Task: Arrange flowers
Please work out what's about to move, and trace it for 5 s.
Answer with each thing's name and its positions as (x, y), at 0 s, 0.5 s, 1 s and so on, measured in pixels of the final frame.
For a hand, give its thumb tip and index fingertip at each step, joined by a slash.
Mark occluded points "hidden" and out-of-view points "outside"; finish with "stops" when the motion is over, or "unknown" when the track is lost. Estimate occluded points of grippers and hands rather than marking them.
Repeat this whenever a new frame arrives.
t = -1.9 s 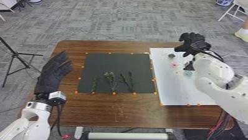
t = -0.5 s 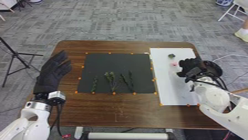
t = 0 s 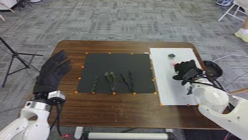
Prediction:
white flower: (177, 73) hidden hidden (104, 72) (86, 82) hidden hidden hidden hidden (80, 81) (80, 81)
left hand: (71, 66)/(70, 60) (71, 66)/(71, 59) (79, 58)/(79, 52) (90, 47)/(92, 40) (98, 32)/(100, 26) (105, 25)/(107, 18) (110, 19)/(112, 11) (109, 18)/(111, 10) (109, 19)/(111, 11) (110, 19)/(111, 11) (111, 21)/(112, 13)
right hand: (173, 77)/(176, 70) (176, 78)/(176, 70) (153, 75)/(152, 68) (110, 74)/(106, 66) (84, 84)/(80, 76) (78, 83)/(74, 76) (82, 80)/(78, 72) (80, 82)/(76, 74) (80, 82)/(77, 75) stops

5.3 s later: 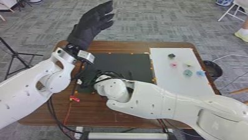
teal flower: (188, 73) (188, 73) (188, 73) (188, 73) hidden (188, 73) (185, 72) (183, 73) (180, 71) (151, 65) (112, 64)
left hand: (113, 22)/(114, 14) (114, 24)/(115, 16) (113, 24)/(114, 17) (101, 21)/(102, 15) (83, 31)/(84, 23) (85, 45)/(86, 38) (85, 46)/(86, 39) (85, 47)/(86, 40) (86, 47)/(88, 40) (90, 40)/(91, 33) (92, 22)/(94, 13)
right hand: (82, 84)/(78, 77) (83, 86)/(79, 78) (83, 87)/(79, 77) (96, 79)/(92, 66) (158, 59)/(161, 43) (194, 77)/(199, 66) (185, 78)/(187, 67) (180, 78)/(182, 68) (178, 75)/(178, 67) (151, 68)/(148, 59) (112, 66)/(108, 58)

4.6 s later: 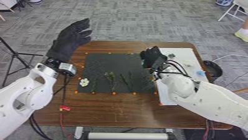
teal flower: (145, 63) (104, 64) (97, 67) (90, 70) (91, 71) (94, 72) (94, 73) (95, 73) (95, 73) (96, 69) (96, 71)
left hand: (91, 39)/(92, 31) (93, 18)/(95, 9) (97, 20)/(99, 11) (102, 23)/(103, 13) (102, 24)/(102, 13) (102, 24)/(102, 14) stops
right hand: (144, 66)/(141, 57) (104, 66)/(100, 58) (97, 70)/(93, 61) (91, 73)/(87, 65) (91, 73)/(87, 65) (94, 75)/(88, 65) (94, 75)/(89, 64) (95, 75)/(90, 64) (95, 74)/(90, 63) (96, 69)/(91, 59) (96, 70)/(90, 60)

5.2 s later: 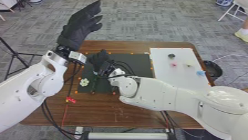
light blue flower: (200, 73) (200, 73) (200, 73) (200, 73) (200, 73) hidden (200, 73) (200, 73) (200, 73) hidden (157, 63)
left hand: (102, 25)/(102, 16) (103, 26)/(104, 19) (103, 26)/(104, 18) (100, 24)/(102, 18) (88, 26)/(88, 18) (80, 51)/(79, 44) (83, 57)/(83, 50) (81, 55)/(81, 48) (80, 54)/(80, 47) (81, 52)/(81, 45) (88, 44)/(89, 37)
right hand: (96, 71)/(89, 60) (99, 73)/(96, 63) (98, 73)/(96, 65) (102, 74)/(97, 63) (102, 61)/(102, 47) (182, 52)/(190, 37) (202, 69)/(212, 56) (198, 79)/(204, 64) (197, 75)/(202, 65) (196, 77)/(199, 69) (163, 68)/(163, 59)

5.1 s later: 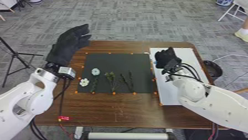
light blue flower: (157, 63) (120, 62) (110, 64) (106, 67) (107, 68) hidden hidden (110, 72) stops
left hand: (89, 42)/(91, 35) (88, 29)/(88, 20) (89, 27)/(89, 18) (92, 27)/(93, 19) (92, 29)/(93, 22) (91, 31)/(93, 24) (88, 33)/(90, 26) (85, 35)/(86, 28) (85, 36)/(86, 29) (86, 37)/(87, 30) (88, 32)/(89, 25)
right hand: (157, 66)/(156, 57) (121, 65)/(117, 55) (111, 67)/(107, 58) (107, 70)/(102, 60) (108, 71)/(103, 61) (109, 71)/(105, 61) (134, 68)/(134, 58) (158, 64)/(162, 55) (167, 66)/(170, 57) (171, 68)/(173, 59) (151, 70)/(150, 60)

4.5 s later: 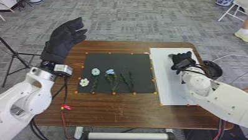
left hand: (86, 37)/(87, 30) (88, 32)/(89, 25) (90, 27)/(92, 20) (92, 23)/(93, 16) (91, 22)/(92, 13) (91, 22)/(91, 12) (90, 23)/(90, 14) (87, 29)/(88, 21) (84, 39)/(84, 32) (79, 52)/(79, 45) (73, 51)/(72, 44)
right hand: (171, 68)/(173, 59) (151, 70)/(150, 60) (130, 72)/(127, 62) (114, 73)/(110, 63) (115, 73)/(112, 62) (116, 72)/(113, 62) (116, 72)/(114, 60) (163, 69)/(167, 55) (186, 67)/(192, 53) (192, 67)/(198, 54) (186, 67)/(189, 58)

